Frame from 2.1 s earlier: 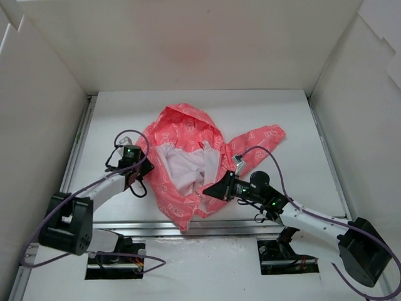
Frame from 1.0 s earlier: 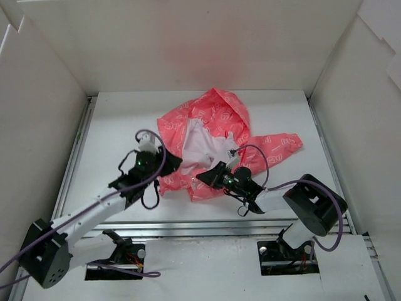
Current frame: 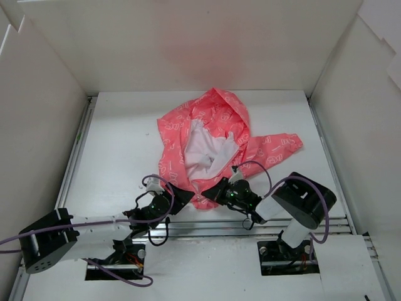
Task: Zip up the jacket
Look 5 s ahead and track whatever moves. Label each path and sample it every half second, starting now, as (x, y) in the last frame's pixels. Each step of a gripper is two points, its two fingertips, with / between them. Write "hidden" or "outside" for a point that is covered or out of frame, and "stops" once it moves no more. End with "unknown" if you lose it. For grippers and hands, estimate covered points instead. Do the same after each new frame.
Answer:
robot's left gripper: (188, 197)/(193, 192) (184, 205)/(188, 200) (187, 205)/(190, 201) (192, 202)/(193, 201) (192, 201)/(192, 201) (191, 200)/(191, 200) (192, 204)/(192, 204) (184, 198)/(190, 194) (184, 200)/(189, 195) (186, 199)/(191, 195) (187, 195)/(191, 191)
robot's right gripper: (202, 193)/(202, 193) (202, 198)/(202, 198) (202, 198)/(202, 198) (201, 199)/(201, 199) (199, 199)/(199, 199) (196, 192)/(196, 192) (190, 179)/(190, 179) (198, 190)/(198, 190) (197, 188)/(197, 188) (195, 185)/(195, 185) (194, 191)/(194, 191)

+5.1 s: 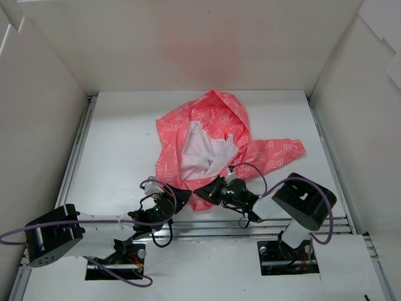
robot's left gripper: (187, 195)/(191, 191) (187, 192)/(188, 192) (187, 195)/(187, 195) (184, 194)/(184, 194) (182, 193)/(182, 193) (190, 197)/(190, 197) (180, 196)/(184, 193) (157, 180)/(165, 173) (153, 167)/(160, 163) (158, 136)/(164, 133) (181, 204)/(183, 204)
robot's right gripper: (194, 191)/(194, 191) (194, 190)/(194, 190) (193, 190)/(193, 190) (186, 184)/(186, 184) (180, 181)/(180, 181) (183, 169)/(183, 169) (196, 189)/(196, 189) (197, 205)/(200, 209) (207, 189)/(207, 189) (214, 198)/(219, 198) (213, 193)/(213, 193)

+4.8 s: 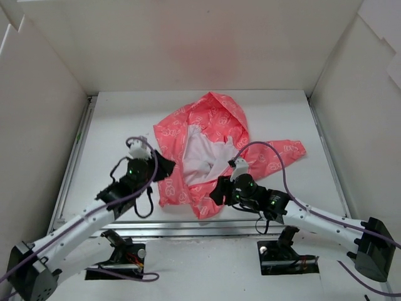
robot's left gripper: (167, 163)/(172, 161) (180, 214)/(191, 210) (186, 206)/(196, 200) (189, 200)/(196, 195) (188, 198)/(188, 198) (174, 206)/(174, 206) (170, 211)/(170, 211) stops
robot's right gripper: (211, 195)/(220, 193) (210, 193)/(215, 192) (211, 199)/(215, 198) (209, 201)/(215, 199) (204, 199)/(214, 196) (195, 196)/(195, 196) (187, 203)/(188, 203) (177, 214)/(181, 210) (173, 220)/(180, 213) (173, 212)/(181, 206) (177, 216)/(186, 209)

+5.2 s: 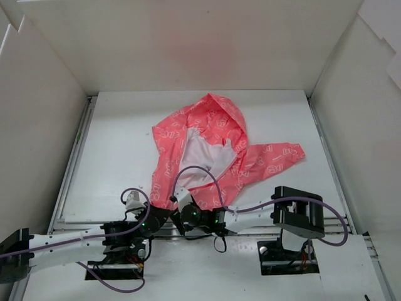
robot's right gripper: (175, 221)/(184, 213) (173, 218)/(180, 211) (178, 213)/(178, 213) (178, 219)/(181, 215) (174, 216)/(179, 211) (175, 214)/(178, 212) (178, 213)/(179, 212) (176, 213)/(180, 211) (173, 214)/(177, 212) stops

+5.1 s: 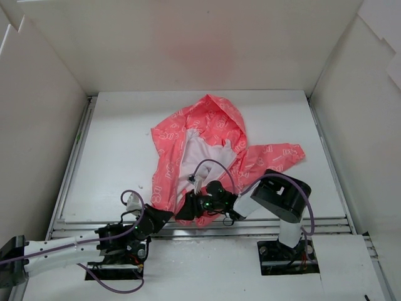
pink hooded jacket: (209, 160) (209, 160) (209, 160) (209, 160) (209, 161) (209, 161) (209, 161) (209, 160) (209, 159) (213, 151) (233, 134)
robot's left gripper: (172, 213)/(172, 213) (172, 213)/(172, 213) (172, 213)/(172, 213) (172, 213)/(172, 213) (172, 212)/(172, 212) (172, 213)/(172, 213) (172, 213)/(172, 213) (173, 213)/(173, 213) (174, 209)/(174, 209) (163, 192)/(163, 192) (140, 186)/(140, 186)
robot's right gripper: (176, 217)/(178, 215) (176, 214)/(179, 212) (176, 213)/(179, 211) (171, 213)/(176, 210) (173, 216)/(176, 214) (174, 219)/(175, 218) (175, 218)/(175, 218) (181, 210)/(181, 210) (188, 187)/(188, 187) (210, 133)/(210, 133) (279, 72)/(279, 72)

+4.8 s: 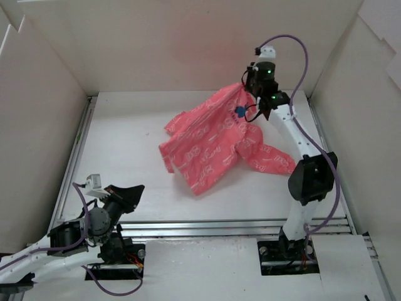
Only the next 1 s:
pink hooded jacket: (219, 139) (258, 124) (225, 144)
robot's left gripper: (142, 185)/(142, 185) (144, 186)/(144, 186) (132, 179)/(146, 174)
robot's right gripper: (251, 78)/(251, 78) (251, 90)/(251, 90) (255, 74)/(280, 75)

